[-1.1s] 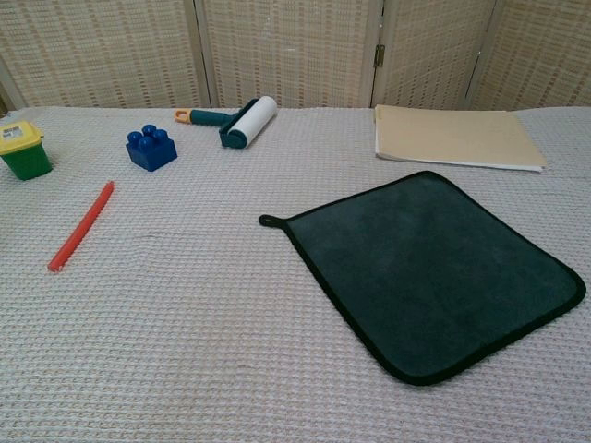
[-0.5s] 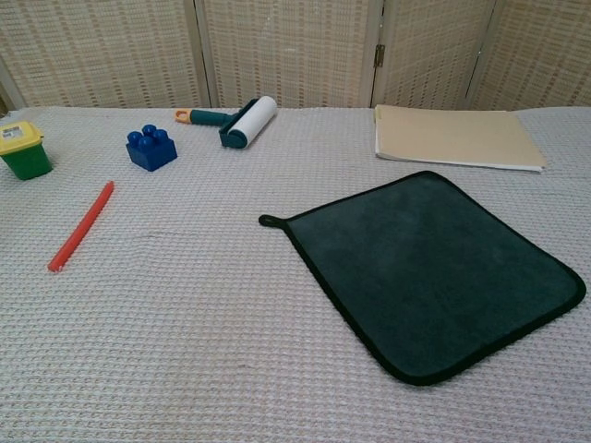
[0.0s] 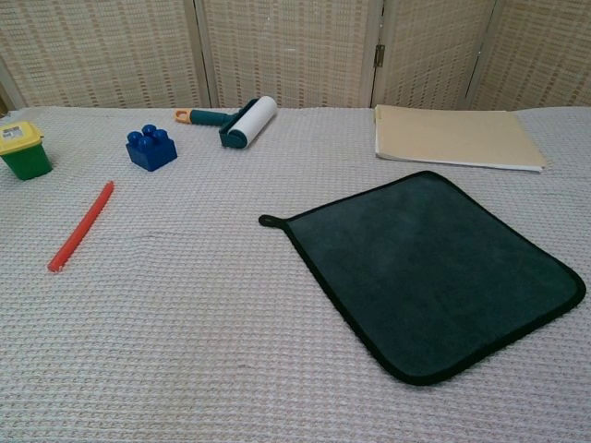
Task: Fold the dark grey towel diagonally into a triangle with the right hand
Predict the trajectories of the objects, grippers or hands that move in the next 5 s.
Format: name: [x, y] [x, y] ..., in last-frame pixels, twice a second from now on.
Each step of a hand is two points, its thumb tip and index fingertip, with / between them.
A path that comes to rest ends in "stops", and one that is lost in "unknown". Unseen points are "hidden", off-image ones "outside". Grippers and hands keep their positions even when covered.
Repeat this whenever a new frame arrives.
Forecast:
dark grey towel with yellow underside: [430, 272] [430, 272] [430, 272] [430, 272] [430, 272] [426, 270] [410, 267] [392, 265] [383, 263] [380, 261] [378, 261]
right robot hand: outside [589, 290]/[587, 265] [583, 290]/[574, 266] [569, 290]/[551, 269] [571, 285]/[565, 272] [556, 262]/[553, 249] [495, 222]/[491, 209] [410, 205]/[406, 193] [368, 212]/[364, 201] [352, 217]/[349, 207] [349, 219]/[346, 210]

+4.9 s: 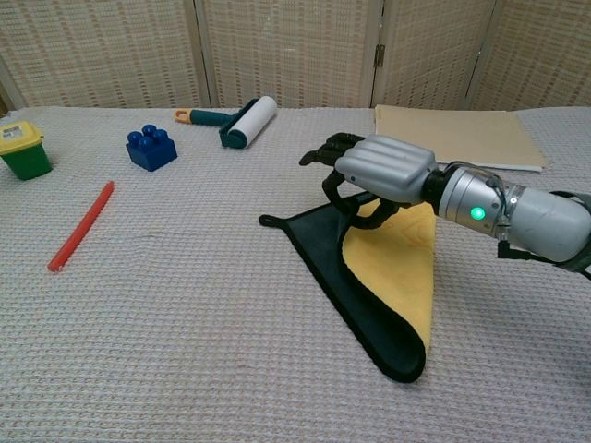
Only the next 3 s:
right robot hand: [350, 221]/[348, 211] [343, 215]/[340, 206] [327, 216]/[324, 207] [322, 213]/[320, 204] [315, 212]/[270, 160] [365, 186]/[318, 105] [439, 180]/[402, 87]

